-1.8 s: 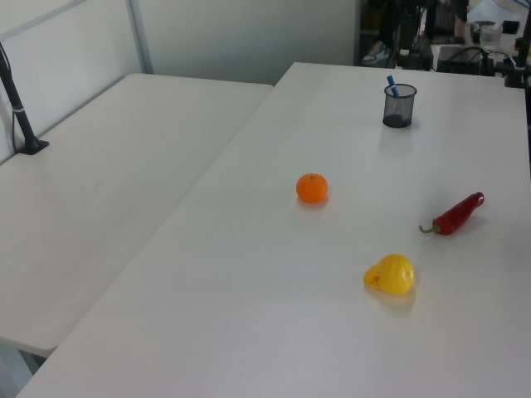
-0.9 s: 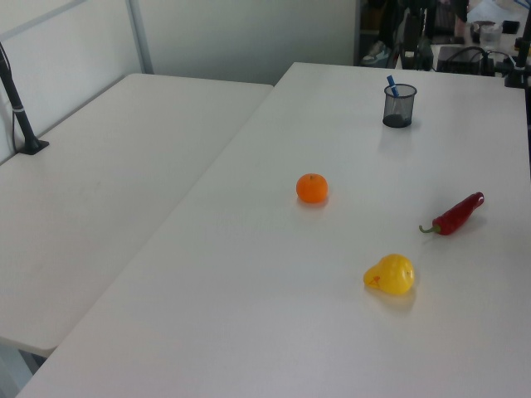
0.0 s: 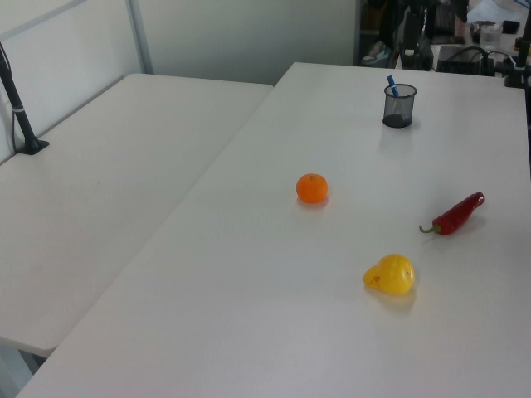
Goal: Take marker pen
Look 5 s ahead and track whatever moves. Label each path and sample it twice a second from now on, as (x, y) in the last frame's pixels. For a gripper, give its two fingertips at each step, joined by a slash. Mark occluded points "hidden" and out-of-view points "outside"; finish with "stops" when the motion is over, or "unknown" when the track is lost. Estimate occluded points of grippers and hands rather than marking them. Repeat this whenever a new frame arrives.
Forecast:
blue and white marker pen: (399, 99) (399, 99) (399, 99) (399, 99) (399, 99) (399, 99) (399, 99) (399, 99) (402, 99) (403, 97) (404, 80)
gripper: (410, 55)/(406, 67) (413, 50)/(407, 62) (423, 24)/(412, 35) (408, 29)/(395, 44) (403, 45)/(385, 59) (395, 63)/(377, 77) (396, 73)/(383, 83) (394, 79)/(382, 89) (393, 81)/(386, 87) (391, 82)/(388, 85) (391, 67)/(388, 70)

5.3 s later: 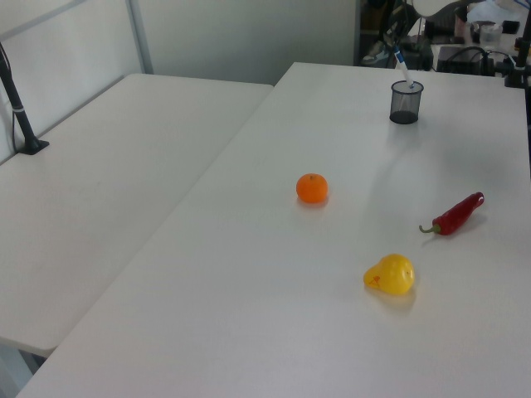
blue and white marker pen: (404, 67) (401, 49) (389, 65) (376, 111) (368, 164) (354, 209) (345, 228) (343, 236) (341, 241) stops
gripper: (393, 48)/(389, 51) (389, 29)/(386, 31) (375, 40)/(372, 42) (354, 86)/(352, 89) (344, 147)/(342, 150) (329, 194)/(327, 198) (316, 213)/(314, 217) (314, 228)/(311, 232) (316, 226)/(308, 239) (317, 213)/(303, 234) (341, 158)/(324, 177)

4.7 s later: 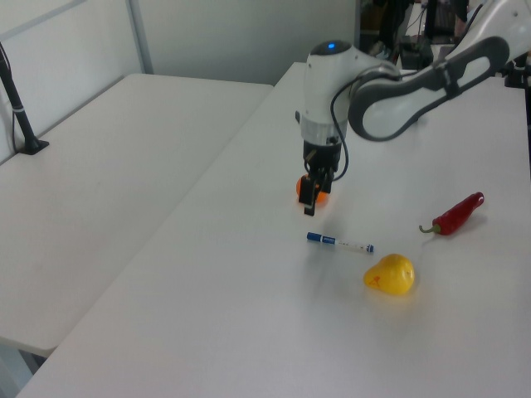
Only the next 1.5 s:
gripper: (324, 198)/(308, 219) (357, 126)/(339, 145) (436, 42)/(423, 58) (467, 17)/(457, 29)

